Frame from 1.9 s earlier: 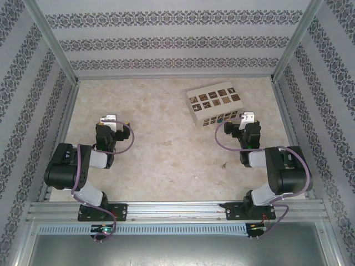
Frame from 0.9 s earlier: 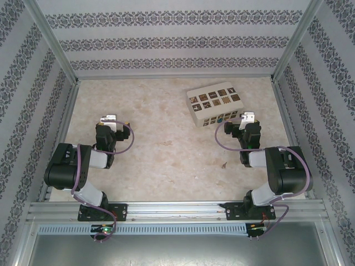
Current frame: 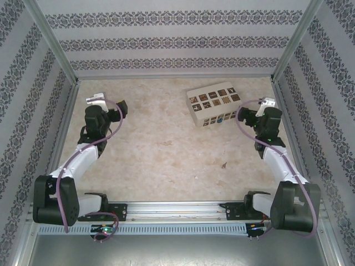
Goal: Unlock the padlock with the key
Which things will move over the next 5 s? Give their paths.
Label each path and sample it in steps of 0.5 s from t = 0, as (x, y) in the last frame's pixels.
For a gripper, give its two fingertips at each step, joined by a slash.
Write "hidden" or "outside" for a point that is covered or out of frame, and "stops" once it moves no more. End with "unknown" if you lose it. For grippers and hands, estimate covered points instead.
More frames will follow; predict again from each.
beige box with picture squares: (215, 104) (215, 104) (214, 104) (214, 104) (211, 106) (200, 113) (183, 120) (181, 122) (179, 125) stops
small blue padlock: (220, 120) (220, 120) (219, 120) (217, 121) (214, 123) (200, 131) (182, 139) (179, 141) (175, 143) (172, 144) (172, 144)
robot's left gripper: (102, 105)/(121, 102) (142, 107)/(159, 104) (173, 109)/(187, 106) (185, 112)/(198, 107) (188, 113)/(201, 108) (176, 119)/(190, 113) (159, 124)/(175, 119) (153, 122)/(168, 117) (153, 122)/(167, 116) (138, 113)/(154, 109) (125, 114)/(143, 111)
robot's right gripper: (243, 107)/(262, 112) (240, 97)/(252, 106) (238, 90)/(249, 102) (230, 92)/(241, 103) (225, 100)/(237, 110) (211, 112)/(224, 120) (193, 124)/(207, 129) (183, 137)/(198, 140) (185, 138)/(200, 142) (204, 140)/(221, 144) (220, 160)/(230, 166)

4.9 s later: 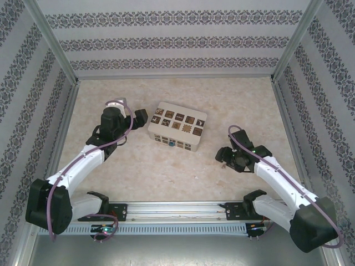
small metal key: (224, 165) hidden hidden hidden hidden hidden hidden hidden hidden (167, 110) (167, 110)
robot's left gripper: (126, 114)/(144, 111) (122, 110)/(141, 109) (121, 109)/(140, 108) (120, 108)/(140, 107) (119, 107)/(139, 106) (125, 108)/(143, 105) (144, 116)/(154, 106) (163, 115)/(167, 100) (170, 112)/(171, 97) (171, 112)/(172, 99) (171, 110)/(172, 101)
robot's right gripper: (219, 157)/(231, 164) (219, 164)/(226, 168) (220, 165)/(226, 168) (221, 166)/(224, 168) (223, 167)/(224, 167) (220, 144)/(220, 144) (206, 125)/(207, 125) (187, 116)/(187, 116) (173, 112)/(173, 112) (167, 112)/(168, 111) (169, 114)/(169, 114)

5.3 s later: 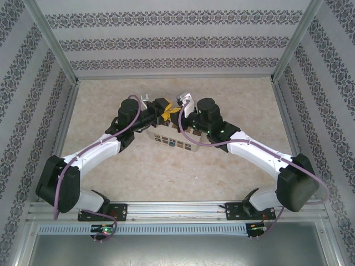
small metal key: (168, 111) (169, 112) (170, 113) (171, 110) (172, 106) (172, 104) (172, 104) (172, 104) (174, 107) (178, 116) (182, 124)
robot's left gripper: (172, 109)/(172, 103) (172, 107)/(172, 105) (172, 106)/(172, 106) (172, 106)/(172, 106) (172, 97)/(172, 97) (175, 96)/(175, 96) (175, 96)/(175, 96) (175, 96)/(175, 96) (174, 96)/(174, 96) (163, 95)/(167, 97) (146, 112)/(154, 113)
robot's right gripper: (169, 113)/(169, 113) (170, 114)/(171, 114) (172, 115)/(173, 115) (174, 116)/(179, 113) (188, 110)/(195, 108) (182, 111)/(184, 111) (175, 107)/(176, 107) (172, 107)/(173, 107) (172, 107)/(172, 107) (180, 111)/(180, 111) (188, 125)/(189, 125)

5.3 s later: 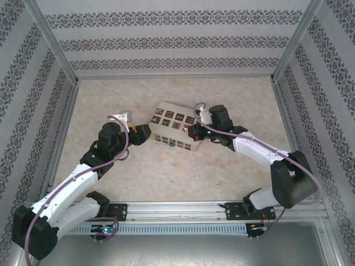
small metal key: (184, 129) (183, 129) (182, 129) (181, 129) (181, 128) (180, 128) (180, 128) (180, 128) (182, 128) (190, 140) (189, 149)
robot's left gripper: (140, 127)/(149, 126) (144, 142)/(153, 142) (155, 144)/(162, 145) (161, 145)/(167, 147) (165, 142)/(172, 144) (168, 141)/(174, 142) (170, 140)/(175, 141) (173, 140)/(176, 141) (174, 140)/(176, 141) (176, 140)/(179, 140) (177, 141)/(180, 141)
robot's right gripper: (187, 131)/(187, 131) (184, 133)/(185, 133) (183, 132)/(183, 132) (183, 132)/(183, 132) (183, 132)/(183, 132) (182, 131)/(183, 131) (183, 131)/(183, 131) (183, 130)/(183, 130) (184, 131)/(184, 131) (193, 137)/(194, 137) (192, 155)/(193, 155)

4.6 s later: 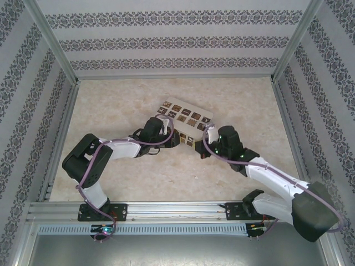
beige box with picture squares: (183, 123) (183, 124) (183, 123) (184, 122) (185, 121) (185, 121) (185, 121) (184, 120) (182, 118) (180, 115) (181, 114)
small metal key: (191, 144) (189, 151) (188, 148) (187, 146) (186, 143) (185, 142) (184, 141) (184, 140) (182, 137) stops
robot's left gripper: (177, 140)/(180, 140) (178, 141)/(180, 140) (179, 140)/(181, 139) (180, 139)/(182, 138) (180, 140)/(182, 138) (180, 139)/(183, 138) (180, 139)/(183, 138) (180, 138)/(183, 137) (180, 136)/(182, 135) (178, 132)/(181, 131) (179, 136)/(182, 135)
robot's right gripper: (193, 143)/(194, 143) (192, 155)/(192, 154) (189, 151)/(189, 151) (187, 148)/(187, 148) (188, 147)/(189, 147) (186, 144)/(187, 143) (186, 143)/(186, 143) (186, 141)/(186, 141) (183, 137)/(183, 137) (181, 134)/(181, 134) (182, 138)/(182, 138)

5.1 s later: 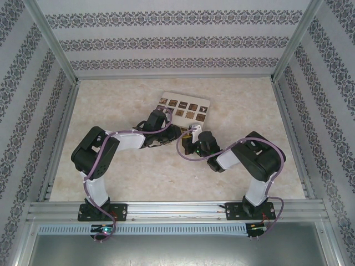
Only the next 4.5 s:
robot's left gripper: (179, 136)/(182, 135) (180, 137)/(185, 135) (172, 137)/(179, 133) (161, 131)/(168, 128) (150, 133)/(159, 129) (156, 133)/(162, 128) (164, 135)/(167, 129) (171, 136)/(174, 131) (174, 135)/(177, 131) (177, 135)/(178, 131)

